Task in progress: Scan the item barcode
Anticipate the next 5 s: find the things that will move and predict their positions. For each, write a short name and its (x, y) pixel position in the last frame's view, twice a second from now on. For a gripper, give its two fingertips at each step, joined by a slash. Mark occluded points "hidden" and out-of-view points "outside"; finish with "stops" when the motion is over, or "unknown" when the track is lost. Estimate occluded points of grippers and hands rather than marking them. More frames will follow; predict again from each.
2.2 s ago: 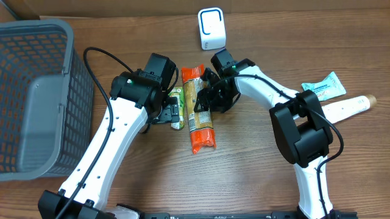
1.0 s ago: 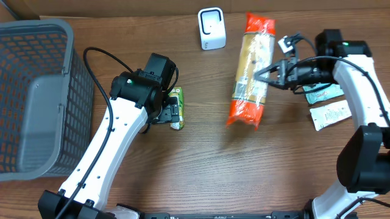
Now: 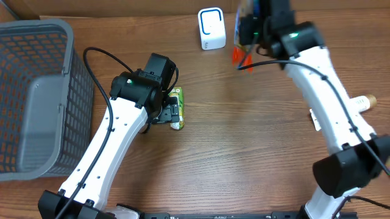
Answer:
orange-ended spaghetti pack: (245, 27) (236, 17) (217, 9) (213, 8) (214, 10) (232, 15) (297, 37) (336, 77) (339, 97) stops
teal wipes packet: hidden (324, 88) (324, 88) (324, 88) (324, 88) (324, 88) (324, 88) (322, 85) (320, 80) stops
white tube with gold cap: (342, 111) (342, 111) (342, 111) (342, 111) (342, 111) (342, 111) (342, 111) (344, 113) (345, 117) stops
robot's right gripper: (248, 24)/(250, 23) (236, 9)/(237, 8) (216, 11)/(217, 10) (215, 14)/(216, 13) (216, 15)/(217, 14) (222, 29)/(223, 28) (315, 37)/(317, 38) (337, 91)/(338, 92) (315, 66)/(332, 87) (213, 72)/(235, 74) (175, 103)/(195, 100)

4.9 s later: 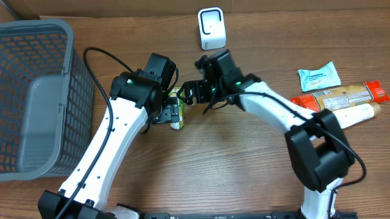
green snack pouch: (177, 108) (177, 108) (176, 108) (193, 100) (216, 80) (226, 68) (228, 53) (225, 19) (224, 8) (222, 12) (221, 16)
robot's right gripper: (178, 97)/(199, 94) (173, 117)/(193, 113) (174, 120)/(184, 118) (190, 113)/(190, 113) (221, 92)/(221, 92) (233, 83)/(233, 83) (232, 71)/(232, 71) (231, 23)/(231, 23) (231, 24)/(231, 24) (236, 28)/(236, 28) (237, 26)/(237, 26)

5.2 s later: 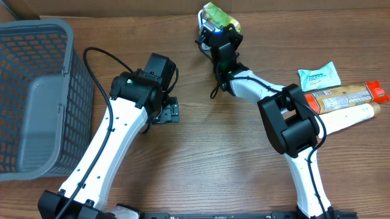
green snack pouch: (221, 18) (222, 9) hidden hidden (313, 86) stops
teal wipes packet: (319, 77) (319, 77) (319, 77) (319, 77) (313, 66) stops
robot's right gripper: (232, 28)/(232, 28) (242, 29)/(242, 29) (328, 63)/(328, 63) (316, 77)/(320, 84) (299, 65)/(317, 82) (309, 86)/(336, 100) (314, 93)/(349, 100) (286, 115)/(322, 105) (274, 130)/(305, 121) stops

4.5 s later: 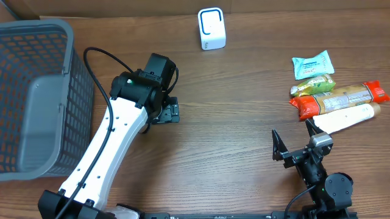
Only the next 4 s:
robot's left gripper: (136, 119)/(169, 115) (136, 119)/(169, 115) (137, 79)/(170, 74) (116, 107)/(150, 110) (125, 121)/(158, 130) (127, 124)/(159, 134) stops

